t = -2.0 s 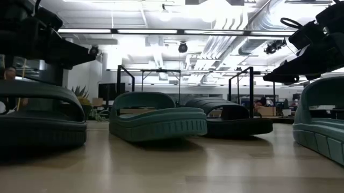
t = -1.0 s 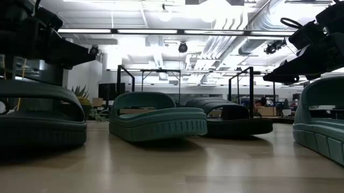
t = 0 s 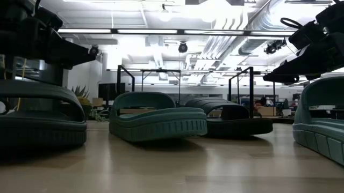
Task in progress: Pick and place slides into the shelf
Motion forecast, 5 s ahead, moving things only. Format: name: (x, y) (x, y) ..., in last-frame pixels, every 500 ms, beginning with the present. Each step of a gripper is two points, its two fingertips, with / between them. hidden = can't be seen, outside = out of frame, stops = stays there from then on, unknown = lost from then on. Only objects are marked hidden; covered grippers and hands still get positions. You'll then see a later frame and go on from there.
robot's left gripper: (96, 58)/(93, 55) (96, 58)/(93, 55) (96, 58)/(93, 55) (96, 58)/(93, 55) (96, 58)/(93, 55) (96, 58)/(93, 55) (96, 58)/(94, 51) (96, 61)/(96, 52) (96, 43)/(95, 29) (97, 31)/(97, 16) (104, 35)/(102, 18)
robot's right gripper: (273, 74)/(263, 79) (273, 74)/(263, 79) (273, 74)/(263, 79) (273, 74)/(263, 79) (270, 75)/(262, 78) (270, 80)/(260, 73) (267, 66)/(258, 66) (265, 57)/(257, 63) (263, 37)/(255, 46) (267, 28)/(257, 36) (267, 32)/(255, 37)

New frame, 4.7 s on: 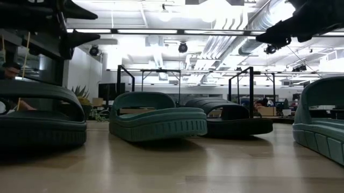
robot's right gripper: (266, 33)/(255, 39) (264, 38)/(253, 41) (236, 39)/(230, 37) (222, 48)/(217, 40) (232, 54)/(220, 49) (253, 55)/(238, 56) (291, 17)/(272, 32) outside/(326, 63) outside/(338, 76) outside outside

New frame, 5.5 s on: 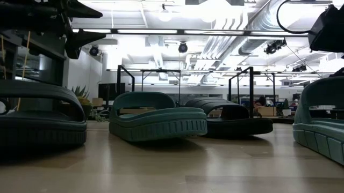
green slide sandal: (326, 119) (326, 119) (326, 121) (325, 122) (320, 112) (295, 88) (257, 41) (240, 15) (228, 0) (219, 0) (215, 0)
robot's left gripper: (106, 35)/(105, 19) (106, 35)/(105, 19) (106, 35)/(105, 19) (107, 35)/(106, 19) (115, 26)/(111, 10) outside (136, 4)/outside (151, 7)/(153, 13) outside/(161, 12) outside/(171, 11) outside/(187, 7)
robot's right gripper: outside outside outside outside outside (326, 37)/(326, 37) (283, 2)/(283, 2) outside outside outside outside

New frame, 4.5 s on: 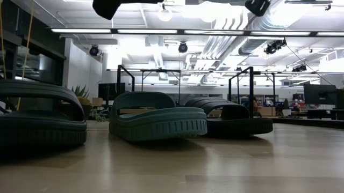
green slide sandal: (219, 0) (215, 0) (213, 2) (206, 5) (195, 14) (191, 29) (197, 39) (209, 53) (215, 65) (217, 75) (219, 84)
robot's left gripper: outside/(171, 11) outside/(187, 7) outside outside outside (179, 19)/(180, 23) (187, 32)/(188, 35) (205, 44)/(206, 47) (206, 55)/(207, 58) (217, 65)/(218, 68) (215, 71)/(216, 74)
robot's right gripper: outside outside outside outside outside/(217, 3) (229, 4)/(228, 12) outside/(233, 1) outside outside outside outside

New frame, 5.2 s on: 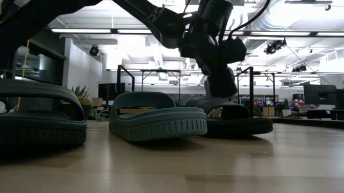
green slide sandal: (219, 87) (221, 92) (222, 96) (224, 102) (226, 107) stops
robot's left gripper: (215, 73)/(216, 76) (215, 74)/(216, 77) (217, 74)/(220, 79) (221, 79)/(225, 92) (220, 88)/(227, 107) (222, 69)/(229, 89) (200, 45)/(210, 59) (193, 32)/(206, 40) (185, 4)/(198, 5) (150, 18)/(158, 7) (142, 16)/(149, 3)
robot's right gripper: outside outside outside outside outside outside/(260, 2) (269, 12)/(266, 16) (262, 36)/(261, 34) (257, 65)/(256, 62) (240, 85)/(239, 82) (220, 104)/(219, 101)

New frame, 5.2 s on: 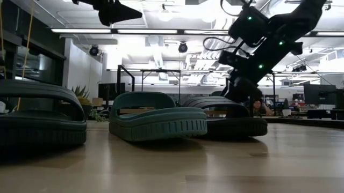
robot's left gripper: (142, 16)/(149, 2) (142, 16)/(149, 3) (142, 16)/(149, 3) (140, 18)/(149, 6) (140, 19)/(149, 6) (138, 21)/(148, 9) stops
robot's right gripper: (216, 109)/(215, 105) (221, 113)/(221, 108) (224, 108)/(224, 103) (214, 68)/(212, 68) (205, 64)/(201, 62) (182, 89)/(178, 83) (173, 92)/(170, 86) (171, 90)/(168, 84) (169, 90)/(166, 84) (154, 108)/(152, 100) (156, 106)/(156, 97)

